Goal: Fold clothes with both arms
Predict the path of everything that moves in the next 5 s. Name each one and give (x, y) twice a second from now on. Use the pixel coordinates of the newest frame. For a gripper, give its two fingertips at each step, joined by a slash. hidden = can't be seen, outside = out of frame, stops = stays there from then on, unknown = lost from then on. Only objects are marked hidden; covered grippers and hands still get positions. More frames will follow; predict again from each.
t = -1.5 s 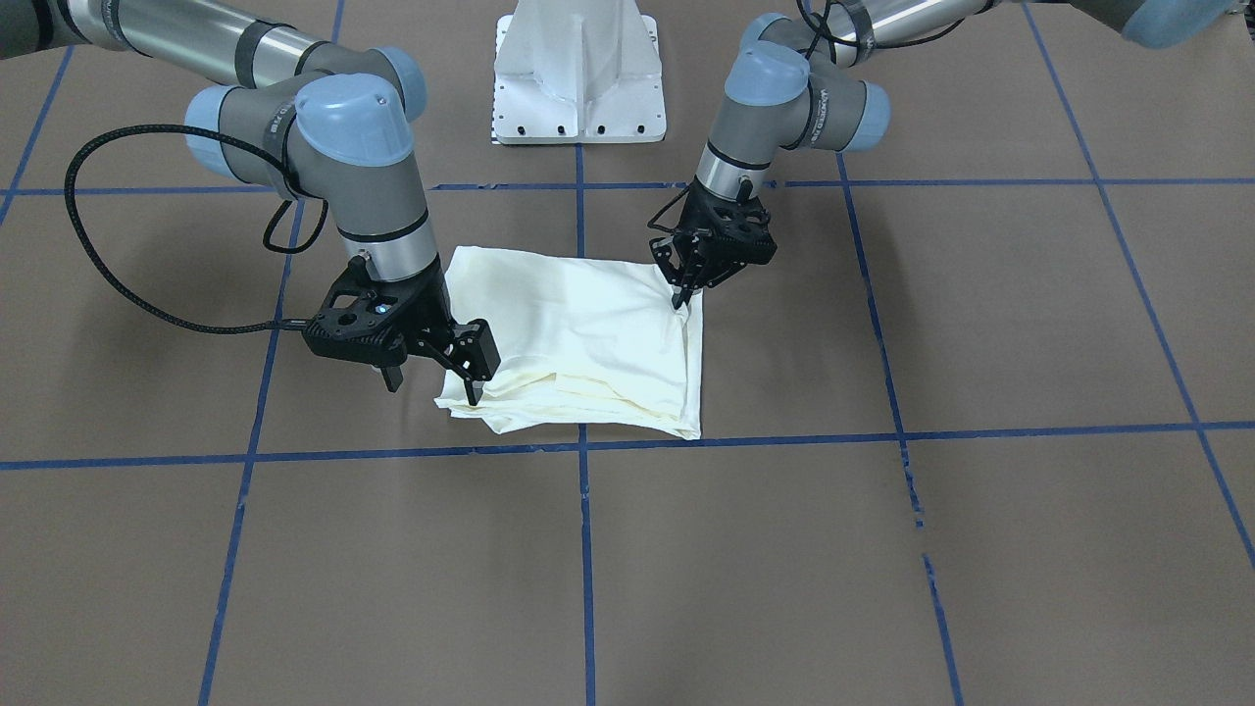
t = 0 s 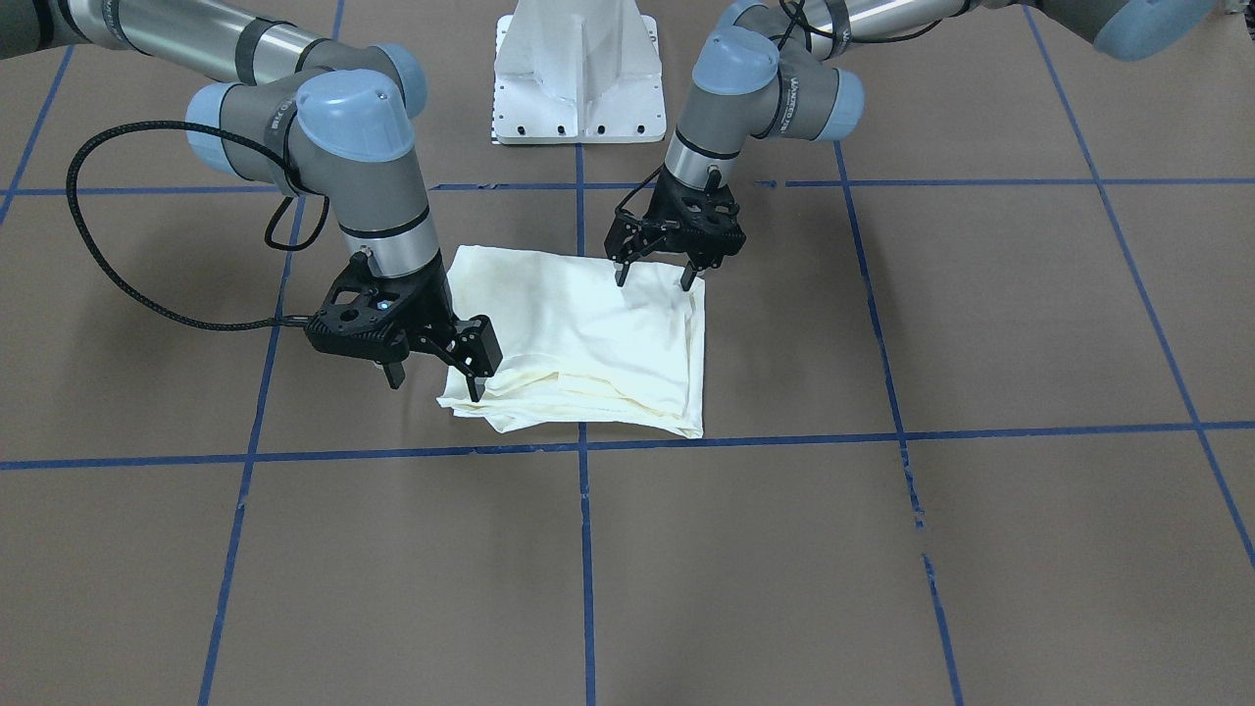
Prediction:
robot's left gripper: (681, 289)/(621, 283) (675, 277)/(616, 271) (671, 267)/(611, 259) (713, 259)/(645, 246) (876, 258)/(798, 239) (1123, 259)/(1030, 234) outside/(1184, 214) outside outside outside outside
robot's right gripper: (476, 397)/(402, 385) (473, 397)/(400, 385) (473, 395)/(400, 383) (449, 383)/(370, 375) (273, 354)/(176, 361) outside outside outside outside outside outside

